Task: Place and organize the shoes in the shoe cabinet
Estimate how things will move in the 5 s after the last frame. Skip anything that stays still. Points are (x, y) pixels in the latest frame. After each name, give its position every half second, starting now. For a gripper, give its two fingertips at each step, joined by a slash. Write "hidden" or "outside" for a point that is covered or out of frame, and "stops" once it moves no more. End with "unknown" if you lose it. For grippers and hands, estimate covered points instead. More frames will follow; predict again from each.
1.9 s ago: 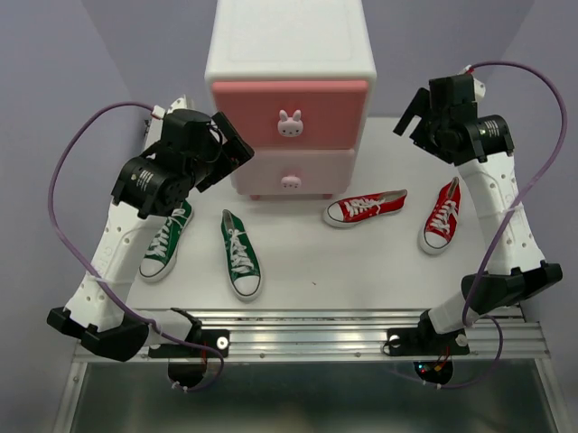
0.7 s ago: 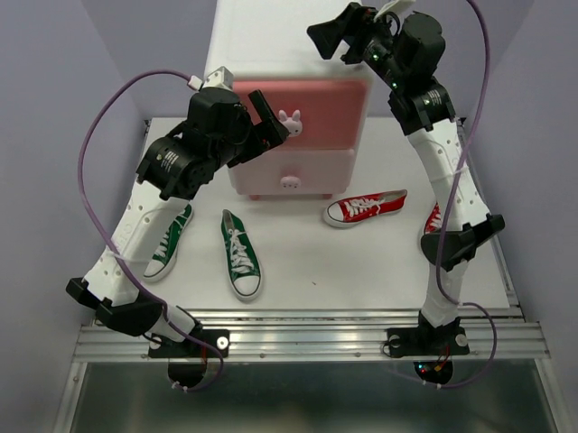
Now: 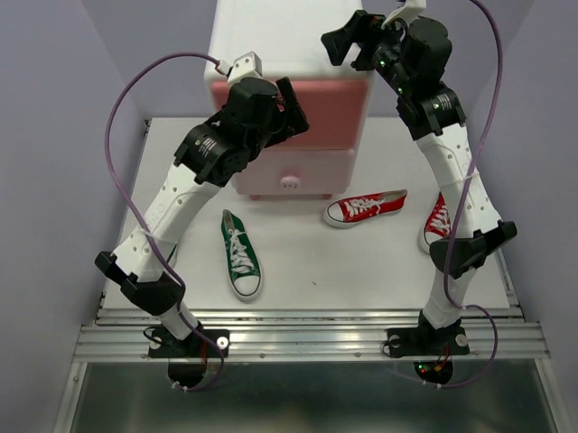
pink drawer with bunny knob: (290, 115) (290, 115) (290, 115) (289, 115) (286, 127) (281, 140) (277, 149) (278, 154) stops
robot's left gripper: (268, 128)/(303, 115) (278, 125)/(315, 115) (275, 132)/(311, 122) (276, 126)/(302, 119) (276, 131)/(302, 125) (268, 185)/(295, 182) (264, 209)/(291, 206) (268, 223)/(299, 219) (285, 255)/(317, 248) (266, 202)/(289, 185) (234, 114)/(256, 85)
robot's right gripper: (319, 40)/(350, 39) (322, 41)/(354, 41) (325, 44)/(357, 44) (327, 48)/(359, 47) (328, 48)/(360, 48) (331, 56)/(363, 59) stops

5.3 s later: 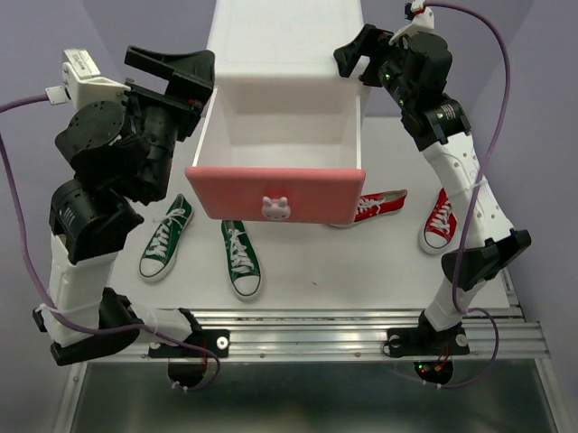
red sneaker: (364, 208) (364, 208) (364, 208) (364, 208) (364, 208) (364, 208) (364, 208) (368, 203) (406, 118) (428, 26) (408, 7)
robot's left gripper: (195, 91)/(214, 55) (149, 104)/(168, 70) (152, 143)/(170, 110) (163, 166)/(182, 135) (169, 180)/(190, 152) (178, 197)/(199, 170) (175, 203)/(199, 177) (173, 206)/(199, 182) (171, 198)/(197, 173) stops
robot's right gripper: (332, 56)/(363, 61) (336, 55)/(367, 64) (352, 45)/(387, 57) (416, 65)/(445, 88) (390, 165)/(414, 186) (368, 190)/(389, 209) (367, 199)/(382, 215) (378, 205)/(379, 205) (424, 133)/(425, 133) (454, 24)/(455, 25) outside

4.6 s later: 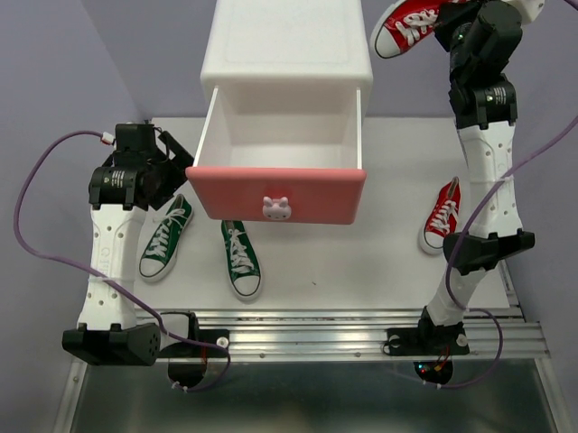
red sneaker: (424, 14) (403, 4) (347, 9) (287, 52) (256, 110) (262, 129) (266, 143) (275, 145) (281, 146) stops
robot's left gripper: (172, 193)/(198, 168) (174, 195)/(199, 171) (174, 195)/(199, 171) (176, 205)/(200, 181) stops
robot's right gripper: (444, 4)/(444, 5) outside outside (295, 37)/(296, 38) (265, 95)/(265, 95) (265, 123)/(266, 123) (265, 136)/(267, 136) (280, 136)/(281, 136) (286, 137)/(287, 137) (285, 141)/(288, 142) (278, 139)/(291, 144)

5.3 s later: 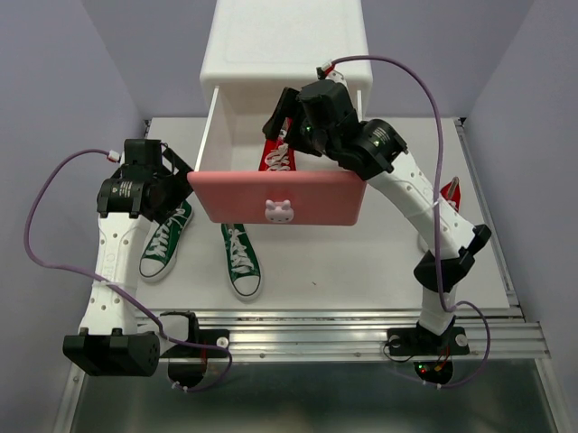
red sneaker: (442, 217) (442, 217) (442, 217) (442, 217) (442, 217) (442, 217) (442, 217) (442, 217) (442, 217) (449, 139) (447, 31)
robot's left gripper: (176, 208)/(200, 184) (176, 208)/(200, 184) (176, 202)/(200, 177) (177, 200)/(200, 175) (178, 205)/(201, 181) (178, 215)/(202, 192) (180, 229)/(204, 205) (181, 231)/(204, 208) (181, 232)/(204, 209) (179, 230)/(202, 206) (178, 226)/(202, 202)
robot's right gripper: (264, 127)/(294, 137) (254, 95)/(286, 104) (240, 79)/(268, 75) (313, 12)/(351, 23) (416, 29)/(446, 54) (426, 153)/(456, 169) (436, 182)/(464, 196) (438, 203)/(456, 212) (444, 208)/(445, 208) (456, 124)/(457, 124) (467, 8)/(467, 9)

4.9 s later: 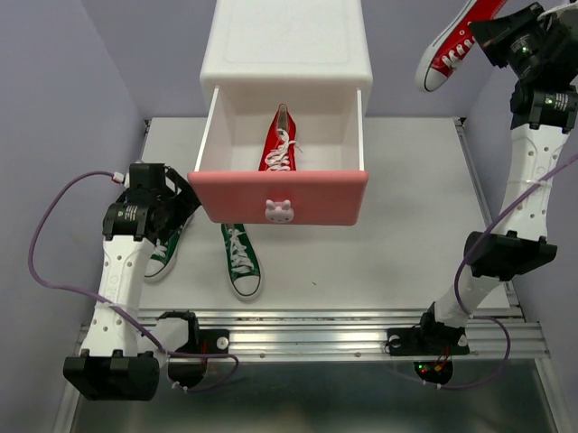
red sneaker: (462, 36) (384, 9) (322, 65) (291, 110) (297, 129) (299, 137) (300, 142) (307, 139) (312, 139) stops
robot's left gripper: (178, 226)/(202, 202) (176, 227)/(199, 202) (178, 227)/(200, 202) (179, 231)/(202, 206) (180, 234)/(202, 208) (180, 236)/(202, 210) stops
robot's right gripper: (469, 24)/(470, 24) outside (313, 36)/(314, 36) (292, 104)/(293, 104) (297, 129)/(298, 129) (300, 138)/(301, 138) (300, 142)/(301, 142) (308, 132)/(309, 133) stops

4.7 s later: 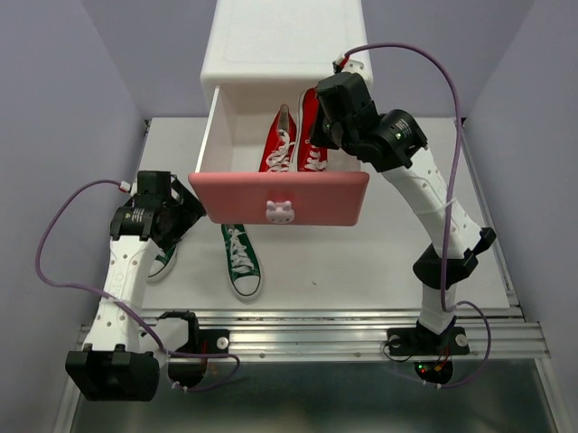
robot's left gripper: (179, 237)/(203, 214) (178, 237)/(203, 214) (178, 238)/(202, 215) (178, 238)/(202, 215) (176, 222)/(200, 198) stops
robot's right gripper: (312, 129)/(313, 129) (314, 132)/(315, 132) (308, 137)/(310, 138) (311, 145)/(314, 145) (304, 141)/(324, 143) (285, 126)/(321, 130) (275, 109)/(310, 110) (260, 142)/(294, 141) (269, 138)/(305, 137) (289, 141)/(294, 141) (271, 129)/(271, 129)

